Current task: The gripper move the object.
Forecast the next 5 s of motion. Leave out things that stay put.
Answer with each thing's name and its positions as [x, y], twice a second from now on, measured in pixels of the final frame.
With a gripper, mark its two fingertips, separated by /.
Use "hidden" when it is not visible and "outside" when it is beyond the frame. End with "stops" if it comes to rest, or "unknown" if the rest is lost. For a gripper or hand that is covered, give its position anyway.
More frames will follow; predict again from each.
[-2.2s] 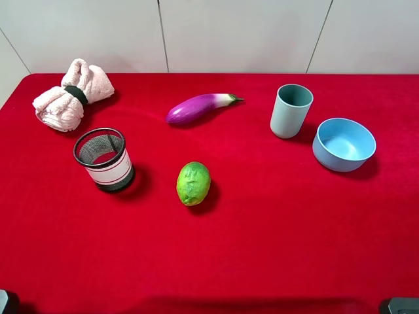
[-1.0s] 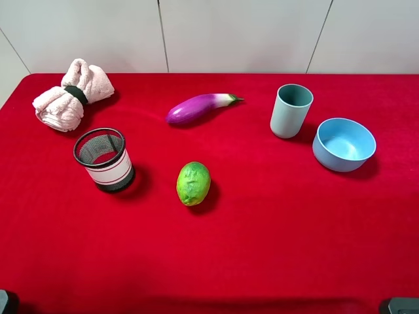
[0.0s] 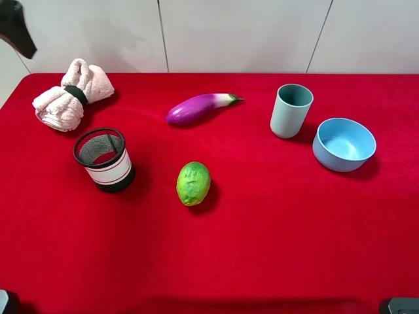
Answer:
rolled pink towel with black band: [73, 96] [73, 96] [73, 96] [73, 96] [73, 96] [73, 96] [72, 80] [72, 60] [92, 39] [137, 29] [196, 40]
black robot gripper: [31, 58]/[0, 46] [63, 74]/[15, 63] [82, 91]/[41, 78] [92, 104]/[55, 89] [93, 108]/[64, 95] [89, 106]/[69, 97] [90, 91]/[70, 81] [92, 73]/[70, 62] [113, 54]/[90, 42] [157, 44]/[135, 31] [214, 56]/[192, 42]

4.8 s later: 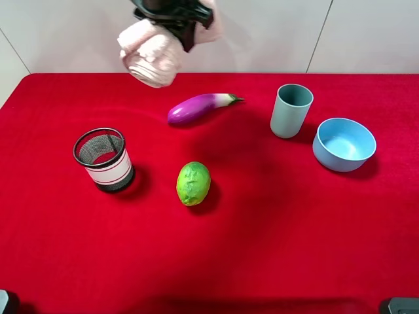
rolled pink towel with black band: [170, 36] [236, 47] [297, 60] [356, 96] [370, 136] [365, 166] [356, 185] [355, 191] [356, 196] [358, 201] [358, 201]
black robot gripper: [189, 51]/[166, 37] [252, 64]/[230, 48] [310, 80]/[288, 62] [361, 117]/[341, 95] [375, 157]/[355, 133] [371, 185]/[352, 163] [362, 203]/[345, 182] [364, 207]/[343, 183] [378, 206]/[340, 166] [393, 206]/[337, 149] [387, 179]/[333, 124]

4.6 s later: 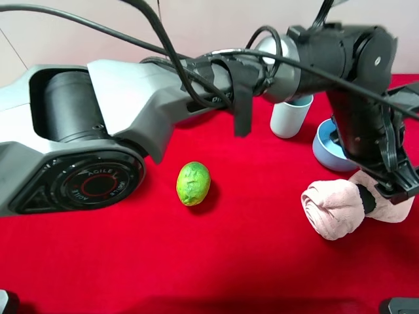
black robot gripper: [395, 202]/[336, 143] [385, 170]/[331, 117] [374, 138]/[326, 90] [332, 108]/[284, 66] [270, 80]/[223, 46] [187, 64]/[144, 41] [67, 75]/[34, 52] outside outside outside outside

